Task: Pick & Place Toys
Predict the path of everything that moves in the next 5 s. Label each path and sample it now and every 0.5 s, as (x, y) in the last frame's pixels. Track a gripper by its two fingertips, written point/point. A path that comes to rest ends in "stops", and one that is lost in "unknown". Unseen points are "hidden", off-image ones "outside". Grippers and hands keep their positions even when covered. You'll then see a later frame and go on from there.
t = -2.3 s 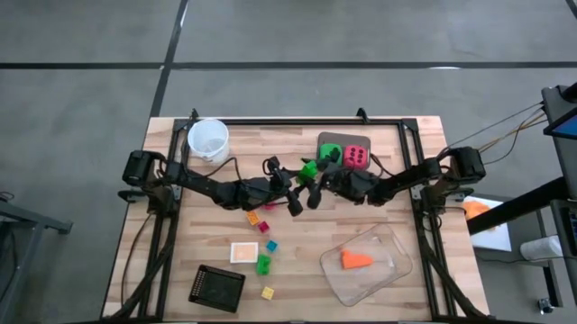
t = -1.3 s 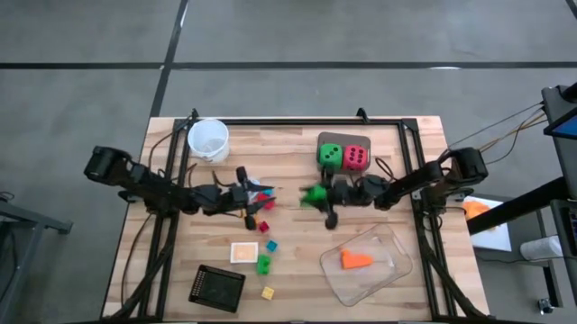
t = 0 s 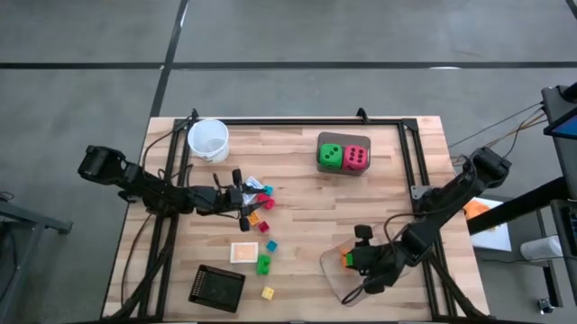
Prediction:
long green brick: (353, 261) (353, 269) (353, 278) (353, 284) stops
pink notched brick: (266, 201) (266, 201) (266, 201) (266, 201) (267, 201) (268, 202) (268, 202) (272, 189) (292, 136) stops
small blue brick: (268, 191) (268, 191) (268, 191) (268, 191) (268, 191) hidden hidden hidden (298, 127) (304, 130) (304, 130)
robot's left gripper: (268, 192)/(270, 201) (268, 192)/(270, 202) (272, 194)/(273, 204) (261, 190)/(262, 199) (265, 192)/(263, 201) (271, 194)/(268, 202) (271, 196)/(269, 201) (269, 196)/(268, 198) (275, 192)/(275, 192) (284, 178)/(284, 178) (286, 136)/(291, 146)
robot's right gripper: (346, 265)/(345, 258) (346, 275)/(344, 254) (330, 288)/(323, 262) (340, 264)/(332, 240) (343, 262)/(335, 237) (343, 262)/(335, 237) (343, 262)/(335, 238) (343, 262)/(335, 238) (343, 262)/(335, 238) (340, 257)/(334, 233) (338, 253)/(333, 229)

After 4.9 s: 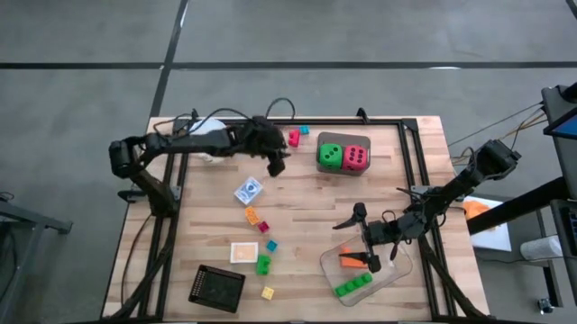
pink notched brick: (294, 138) (294, 138) (294, 139) (294, 140) (291, 143) (287, 148) (282, 153) (281, 157) (282, 157) hidden (313, 194)
robot's left gripper: (287, 146)/(290, 153) (290, 122)/(301, 134) (289, 124)/(300, 132) (286, 129)/(298, 137) (279, 134)/(290, 143) (276, 140)/(287, 149) (281, 149)/(286, 154) (282, 154)/(282, 154) (287, 152)/(287, 152) (302, 160)/(302, 160) (312, 184)/(312, 184)
robot's right gripper: (338, 254)/(333, 230) (337, 250)/(333, 226) (336, 249)/(333, 225) (336, 249)/(333, 225) (336, 249)/(333, 225) (336, 249)/(333, 226) (336, 249)/(333, 226) (336, 249)/(333, 226) (336, 250)/(333, 226) (339, 255)/(334, 231) (349, 241)/(345, 217)

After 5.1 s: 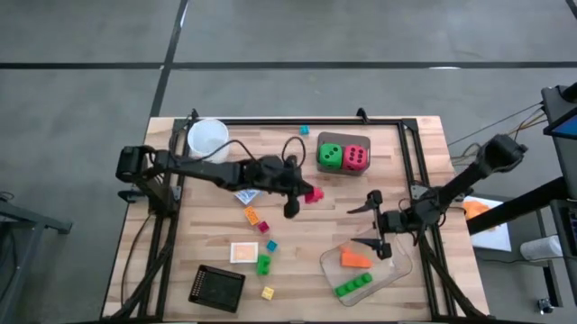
pink notched brick: (313, 194) (331, 223) (344, 245) (347, 251) (339, 265) (337, 274) stops
robot's left gripper: (317, 190)/(317, 190) (331, 230)/(331, 230) (351, 243)/(351, 243) (352, 249)/(351, 250) (352, 246)/(348, 259) (354, 235)/(349, 253) (336, 179)/(337, 196) (299, 123)/(306, 134) (304, 117)/(312, 127) (296, 117)/(305, 125) (299, 124)/(302, 128)
robot's right gripper: (351, 238)/(347, 214) (362, 222)/(360, 197) (365, 216)/(364, 192) (364, 217)/(363, 193) (362, 219)/(361, 195) (362, 222)/(360, 197) (362, 234)/(357, 210) (364, 231)/(360, 206) (364, 229)/(360, 204) (363, 227)/(360, 202) (362, 224)/(360, 199)

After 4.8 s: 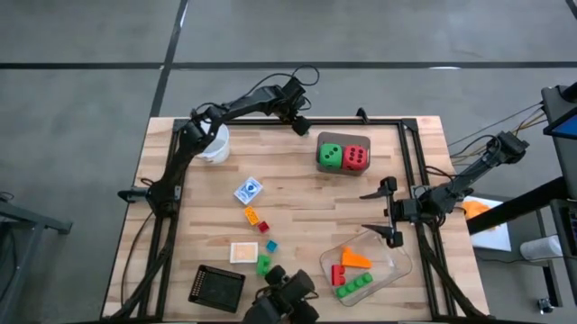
robot's left gripper: (293, 118)/(301, 126) (304, 128)/(305, 128) (302, 124)/(302, 124) (302, 129)/(302, 129) (281, 142)/(281, 142) (294, 127)/(295, 128) (290, 122)/(295, 134) (287, 128)/(292, 139) (286, 132)/(289, 137) (286, 128)/(289, 134) (301, 131)/(303, 136)

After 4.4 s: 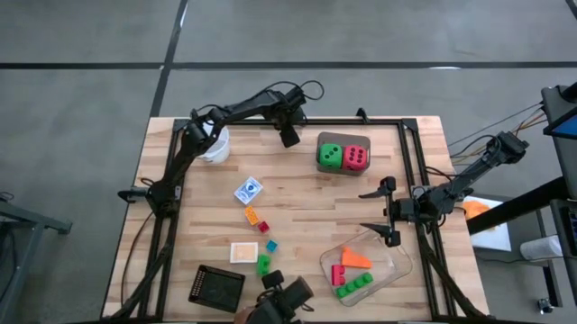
small blue brick: hidden hidden (319, 133) (328, 187) (338, 243) (343, 254) (334, 258) stops
robot's left gripper: (285, 128)/(288, 134) (298, 132)/(300, 137) (320, 130)/(321, 135) (316, 190)/(315, 197) (343, 241)/(341, 249) (345, 251)/(343, 259) (347, 248)/(341, 269) (354, 262)/(348, 277) (304, 239)/(301, 252) (255, 210)/(255, 222) (252, 207)/(249, 218)

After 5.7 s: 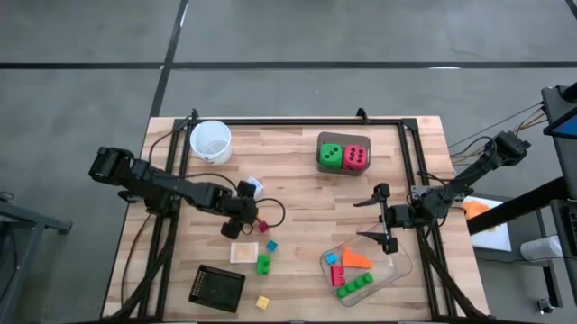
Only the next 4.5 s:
light orange studded brick: (252, 216) hidden hidden hidden (304, 231) (334, 257) (346, 270) (350, 275) stops
robot's left gripper: (255, 203)/(249, 220) (255, 208)/(248, 223) (258, 211)/(255, 218) (262, 207)/(259, 214) (311, 228)/(308, 237) (342, 259)/(337, 267) (343, 259)/(334, 275) (331, 254)/(321, 271) (272, 213)/(269, 224) (266, 216)/(261, 229)

